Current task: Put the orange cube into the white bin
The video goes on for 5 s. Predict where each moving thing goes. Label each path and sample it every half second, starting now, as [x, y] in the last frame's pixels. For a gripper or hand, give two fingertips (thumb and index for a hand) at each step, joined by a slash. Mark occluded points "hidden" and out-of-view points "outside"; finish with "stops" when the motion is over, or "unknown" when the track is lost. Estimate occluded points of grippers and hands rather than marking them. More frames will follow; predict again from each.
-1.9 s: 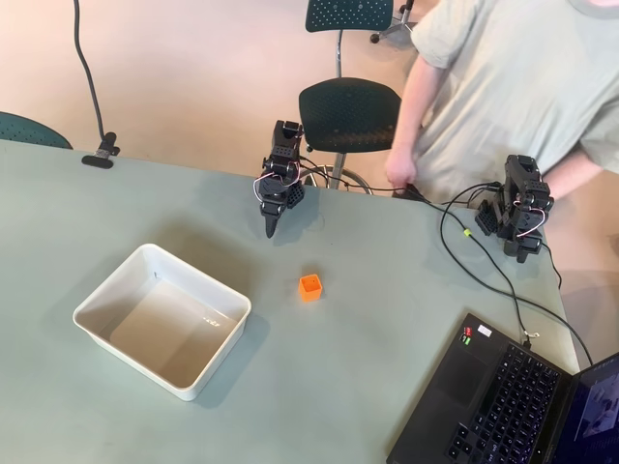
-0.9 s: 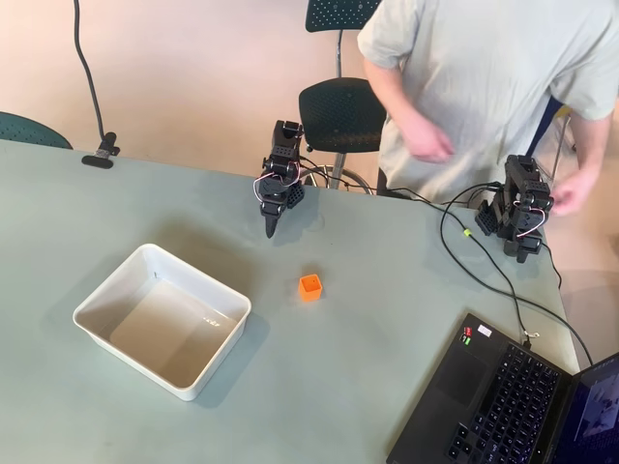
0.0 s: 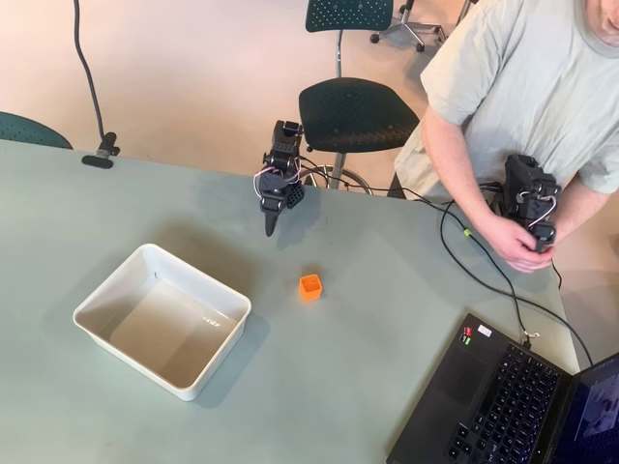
black robot gripper: [269, 236]/[269, 233] [301, 235]/[301, 232] [316, 263]/[314, 258] [321, 277]/[312, 263] [323, 289]/[312, 270] [322, 298]/[311, 276] [319, 307]/[309, 280] [317, 307]/[309, 280] [314, 302]/[309, 281] [311, 296]/[309, 281] [311, 295]/[309, 281]
hand on the left: [537, 244]/[552, 257] [592, 261]/[604, 275] [601, 284]/[610, 296] [609, 295]/[617, 307] [601, 305]/[612, 315] [594, 313]/[607, 323] [591, 321]/[603, 331] [589, 320]/[599, 329] [587, 319]/[596, 328] stops
hand on the right: [532, 238]/[532, 254] [555, 233]/[563, 250] [554, 253]/[562, 268] [557, 262]/[560, 277] [549, 267]/[554, 281] [543, 272]/[549, 286] [542, 277]/[545, 291] stops

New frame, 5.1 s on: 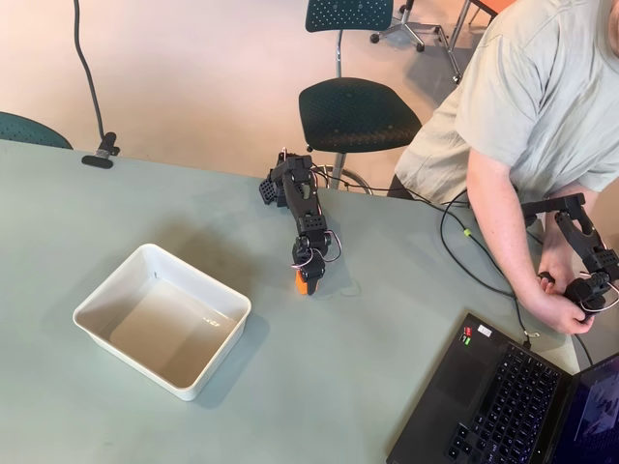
orange cube: [307, 281] [310, 278] [265, 253] [190, 266] [170, 301] [161, 340] [158, 354] stops
black robot gripper: [311, 295]/[309, 281] [315, 293]/[311, 279] [265, 259]/[267, 251] [183, 275]/[193, 266] [174, 276]/[186, 270] [196, 226]/[210, 229] [219, 195]/[233, 200] [248, 213]/[256, 216] [262, 233]/[264, 233] stops
hand on the left: [585, 316]/[593, 324] [615, 301]/[617, 315] [587, 271]/[607, 285] [528, 293]/[552, 316] [526, 282]/[545, 305] [558, 229]/[566, 245] [556, 210]/[570, 225] [540, 229]/[560, 243] [529, 244]/[546, 258] [517, 248]/[532, 265] [509, 248]/[524, 267]
hand on the right: [542, 278]/[547, 292] [564, 269]/[571, 281] [561, 266]/[550, 291] [529, 290]/[520, 312] [525, 282]/[515, 300] [544, 237]/[531, 254] [543, 222]/[529, 237] [533, 228]/[523, 243] [527, 236]/[523, 249] [519, 245]/[520, 257] [517, 246]/[515, 260]

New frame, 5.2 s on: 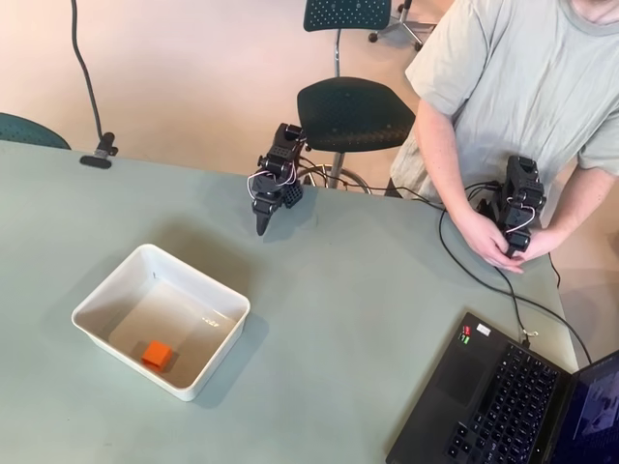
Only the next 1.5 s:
hand on the left: [508, 248]/[522, 266] [495, 238]/[504, 255] [494, 115]/[499, 131] [506, 58]/[509, 70]
hand on the right: [517, 244]/[513, 260] [516, 241]/[496, 259] outside outside

